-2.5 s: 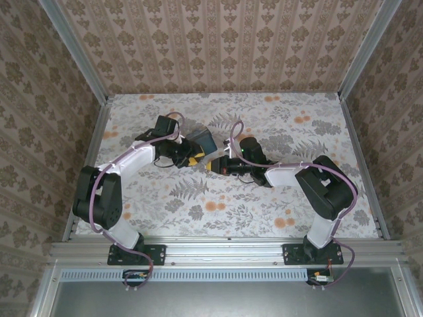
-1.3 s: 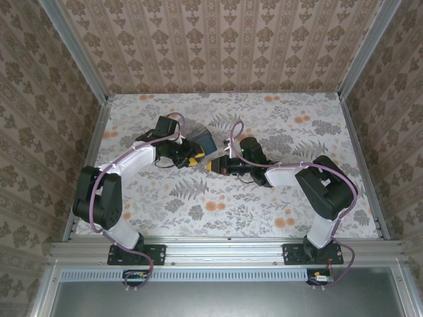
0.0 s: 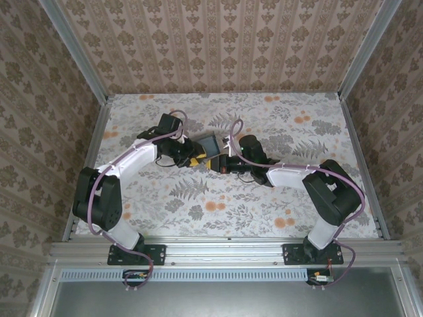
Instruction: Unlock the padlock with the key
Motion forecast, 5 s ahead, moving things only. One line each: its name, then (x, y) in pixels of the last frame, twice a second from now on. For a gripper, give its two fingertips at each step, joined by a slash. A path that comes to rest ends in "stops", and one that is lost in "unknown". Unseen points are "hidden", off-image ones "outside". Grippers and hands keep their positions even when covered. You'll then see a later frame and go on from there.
dark blue book-shaped lock box: (198, 148) (197, 147) (192, 150) (186, 153) (185, 156) stops
small metal keys on a ring: (202, 163) (202, 163) (200, 163) (198, 164) (196, 166) (195, 169) (196, 168) stops
robot's left gripper: (201, 161)/(205, 157) (202, 159)/(206, 154) (192, 159)/(195, 154) (191, 161)/(195, 155) (191, 164)/(195, 159) stops
robot's right gripper: (207, 164)/(207, 164) (207, 159)/(207, 159) (215, 159)/(221, 153) (203, 176)/(206, 167) (197, 167)/(199, 160) (195, 169)/(197, 162) (194, 170)/(195, 164) (195, 166)/(196, 165) (199, 164)/(201, 162) (207, 157)/(214, 155) (198, 161)/(204, 161)

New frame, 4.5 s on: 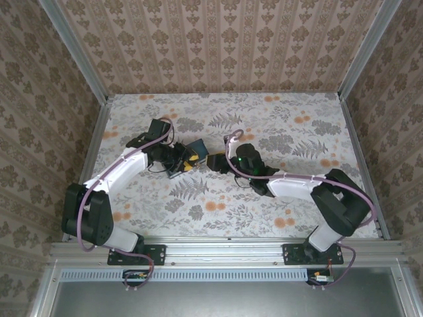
small metal keys on a ring: (199, 164) (196, 166) (195, 164) (194, 163) (193, 159) (190, 155) (187, 154) (185, 151) (185, 146) stops
robot's left gripper: (193, 165)/(196, 159) (192, 165)/(195, 159) (192, 164)/(195, 159) (193, 162)/(196, 157) (193, 162)/(196, 156) (175, 163)/(183, 151) (151, 159)/(163, 150) (160, 154)/(170, 147) (162, 154)/(172, 148) (165, 157)/(175, 150) (167, 157)/(176, 150)
robot's right gripper: (206, 157)/(214, 155) (198, 161)/(204, 161) (190, 168)/(195, 168) (191, 164)/(196, 165) (193, 159)/(195, 160) (198, 152)/(199, 154) (196, 152)/(198, 155) (191, 152)/(195, 155) (192, 158)/(199, 160) (187, 153)/(193, 156) (188, 151)/(191, 152)

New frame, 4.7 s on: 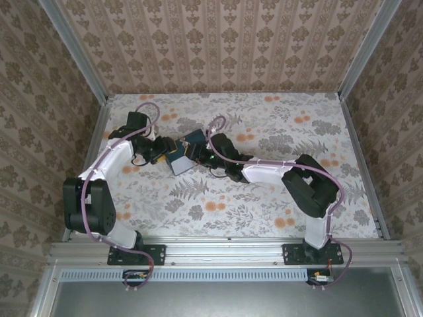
dark blue book-shaped lock box: (187, 152) (188, 150) (194, 152) (201, 154) (208, 156) (205, 165) (201, 167) (198, 166) (195, 165) stops
small metal keys on a ring: (186, 144) (187, 143) (195, 145) (203, 147) (211, 149) hidden hidden hidden (196, 158) stops
robot's left gripper: (166, 157)/(175, 150) (167, 156)/(176, 150) (164, 154)/(174, 147) (160, 144)/(171, 138) (183, 143)/(195, 140) (187, 147)/(198, 145) (188, 146)/(199, 144) (181, 142)/(192, 138) (177, 138)/(188, 133) (177, 150)/(188, 145) (178, 151)/(189, 146)
robot's right gripper: (186, 151)/(191, 154) (189, 150)/(191, 151) (189, 148)/(191, 148) (210, 150)/(211, 151) (217, 156)/(219, 156) (216, 160)/(217, 158) (214, 157)/(214, 155) (210, 158)/(208, 151) (221, 153)/(225, 140) (213, 153)/(222, 150) (205, 153)/(212, 152)

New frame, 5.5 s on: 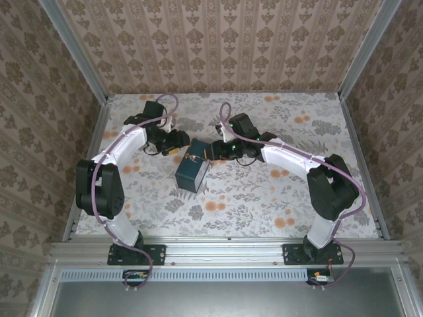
dark blue book-shaped lock box: (194, 166) (194, 166) (192, 165) (189, 165) (188, 165) (186, 166) (185, 166) (186, 165) (188, 160) (189, 158) (189, 157)
small metal keys on a ring: (195, 157) (194, 157) (192, 158) (190, 158) (189, 157) (187, 158) (185, 158) (186, 156) (187, 152) (190, 151) (211, 155)
robot's left gripper: (178, 150)/(189, 146) (179, 150)/(189, 145) (179, 150)/(189, 145) (179, 150)/(190, 145) (175, 149)/(186, 143) (166, 157)/(176, 151) (168, 161)/(178, 155) (170, 161)/(179, 154) (170, 162)/(180, 156) (176, 167)/(185, 160) (174, 161)/(183, 153)
robot's right gripper: (206, 155)/(213, 155) (203, 155)/(208, 155) (203, 158)/(206, 158) (199, 164)/(202, 163) (201, 160)/(201, 160) (197, 161)/(199, 159) (195, 162)/(198, 161) (195, 161)/(196, 160) (195, 154)/(195, 154) (195, 145)/(195, 145) (225, 134)/(225, 134)

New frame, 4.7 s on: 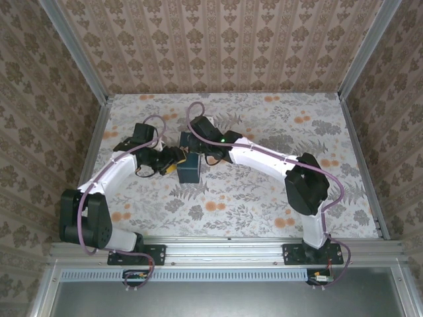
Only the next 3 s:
dark blue book-shaped lock box: (190, 157) (189, 157) (189, 157) (188, 157) (180, 151) (186, 152) (195, 155)
small metal keys on a ring: (191, 151) (224, 157) (257, 163) (263, 164) stops
robot's left gripper: (176, 167)/(184, 160) (173, 155)/(182, 149) (169, 158)/(179, 152) (175, 156)/(185, 150) (170, 150)/(180, 144) (188, 149)/(198, 145) (165, 140)/(185, 136)
robot's right gripper: (196, 141)/(196, 141) (252, 147)/(252, 147) (268, 156)/(278, 159) (205, 158)/(209, 158) (189, 154)/(193, 155) (213, 162)/(219, 163) (240, 149)/(262, 148)

